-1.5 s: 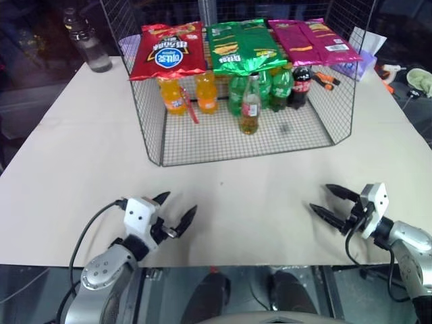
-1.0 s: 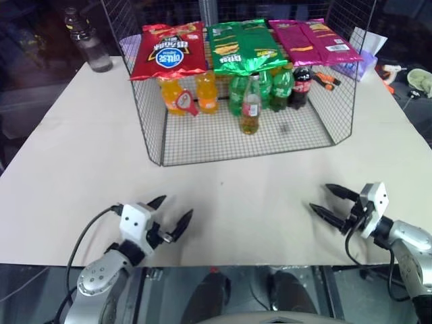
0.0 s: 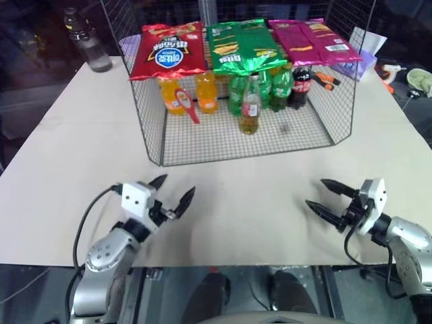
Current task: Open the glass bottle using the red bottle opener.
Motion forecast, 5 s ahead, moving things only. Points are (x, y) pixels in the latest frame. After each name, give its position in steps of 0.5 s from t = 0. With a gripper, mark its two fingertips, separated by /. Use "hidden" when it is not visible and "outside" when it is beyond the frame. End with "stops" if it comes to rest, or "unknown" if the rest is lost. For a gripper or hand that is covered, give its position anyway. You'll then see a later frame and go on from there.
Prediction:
red bottle opener: (187, 105) (187, 104) (188, 103) (188, 103) (196, 100) (204, 105) (208, 103) (212, 98) (221, 98) (246, 140) (253, 150)
glass bottle with amber drink: (251, 106) (251, 106) (251, 105) (251, 105) (252, 105) (261, 107) (264, 106) (263, 105) (254, 105) stops
red metal bottle cap: (254, 74) (255, 74) (255, 73) (255, 73) (257, 73) (267, 74) (272, 73) (270, 72) (259, 72) stops
left gripper: (167, 174)/(195, 186) (173, 144)/(192, 153) (178, 114)/(189, 119) (184, 99)/(188, 100) (193, 96)/(196, 97) (200, 99)/(204, 102) (205, 97)/(208, 100) (209, 93)/(212, 95) (218, 93)/(221, 95) (244, 134)/(248, 137) (252, 141)/(255, 144)
right gripper: (321, 180)/(305, 200) (310, 168)/(294, 191) (299, 156)/(282, 182) (292, 148)/(275, 177) (291, 142)/(273, 172) (278, 146)/(260, 169) (275, 144)/(255, 169) (277, 147)/(257, 172) (276, 150)/(257, 174) (270, 153)/(254, 171) (268, 161)/(257, 172)

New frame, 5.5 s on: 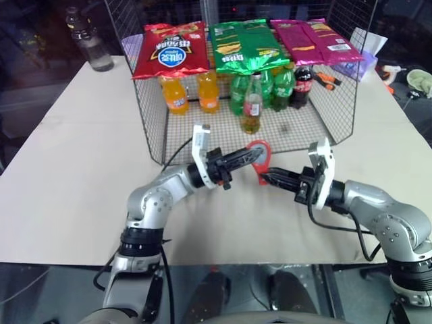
red bottle opener: (260, 160) (260, 158) (263, 157) (266, 159) (270, 151) (281, 126) (294, 124) (310, 119) (322, 115) stops
left gripper: (261, 148)/(263, 151) (261, 146)/(263, 148) (264, 145)/(266, 148) (267, 146)/(269, 148) (257, 135)/(268, 142) (254, 108)/(272, 120) (243, 102)/(269, 117) (235, 100)/(263, 110) (231, 99)/(259, 106) (236, 97)/(260, 104) (239, 97)/(260, 106)
right gripper: (267, 169)/(260, 174) (266, 168)/(258, 174) (266, 168)/(255, 175) (265, 173)/(255, 178) (269, 164)/(261, 169) (287, 140)/(279, 142) (300, 137)/(292, 139) (315, 133)/(307, 134) (327, 130)/(319, 130) stops

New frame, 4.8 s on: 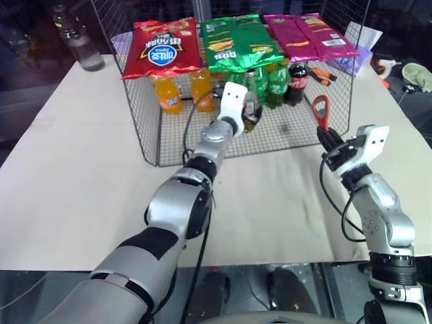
red bottle opener: (322, 113) (321, 113) (323, 112) (325, 110) (324, 110) (323, 111) (321, 112) (320, 112) (302, 115) (266, 125) (253, 134)
glass bottle with amber drink: (249, 103) (248, 103) (243, 117) (237, 130) (231, 150) (232, 154) (234, 157) stops
red metal bottle cap: (250, 71) (250, 71) (241, 83) (232, 96) (224, 119) (229, 125) (232, 129) stops
left gripper: (239, 97)/(261, 106) (240, 97)/(259, 107) (235, 111)/(255, 123) (230, 126)/(251, 140) (224, 144)/(245, 159) (224, 139)/(247, 157) (225, 134)/(249, 154) (227, 133)/(250, 151) (230, 136)/(250, 150) stops
right gripper: (326, 128)/(318, 128) (325, 128)/(317, 128) (328, 126)/(319, 127) (330, 125)/(321, 125) (330, 124)/(320, 124) (328, 125)/(319, 125) (326, 126)/(317, 126) (325, 126)/(316, 127) (309, 125)/(302, 127) (276, 127)/(271, 133) (262, 135)/(259, 141)

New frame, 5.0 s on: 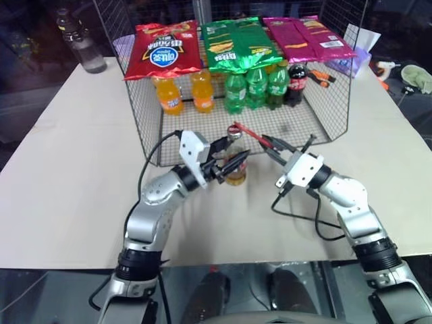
red bottle opener: (253, 134) (244, 130) (244, 132) (240, 133) (235, 131) (238, 128) (237, 126) (232, 123) (239, 123) (243, 126) (248, 126)
red metal bottle cap: (234, 130) (232, 130) (231, 131) (227, 132) (223, 130) (226, 128) (227, 126) (232, 128) (239, 129) stops
right gripper: (262, 135)/(259, 141) (257, 130)/(254, 139) (258, 130)/(255, 140) (253, 133)/(250, 142) (247, 130)/(245, 140) (252, 123)/(251, 134) (251, 118)/(252, 130) (246, 118)/(247, 129) (252, 121)/(251, 132) (256, 125)/(254, 136) (260, 126)/(258, 136)

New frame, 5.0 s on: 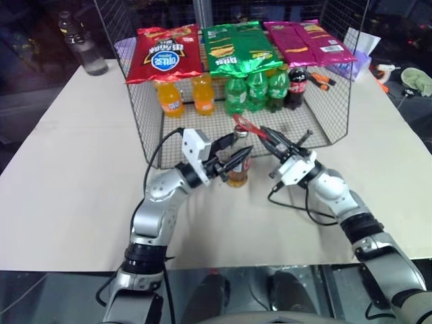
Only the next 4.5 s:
red bottle opener: (248, 126) (247, 131) (242, 132) (229, 134) (220, 138) (237, 127) (270, 103) (282, 119) (279, 139) (283, 165)
red metal bottle cap: (241, 130) (236, 131) (230, 131) (227, 128) (230, 126) hidden (281, 157) stops
left gripper: (236, 134)/(253, 146) (232, 134)/(250, 146) (228, 133)/(247, 145) (225, 133)/(244, 144) (225, 133)/(244, 145) (232, 133)/(250, 145) (236, 134)/(254, 147) (235, 135)/(253, 147) (232, 139)/(255, 157) (222, 149)/(244, 173)
right gripper: (261, 126)/(258, 136) (259, 131)/(257, 141) (255, 132)/(253, 142) (242, 130)/(243, 142) (233, 130)/(238, 142) (251, 121)/(253, 134) (281, 111)/(274, 118) (292, 131)/(283, 134) (287, 149)/(279, 152) (293, 174)/(286, 178)

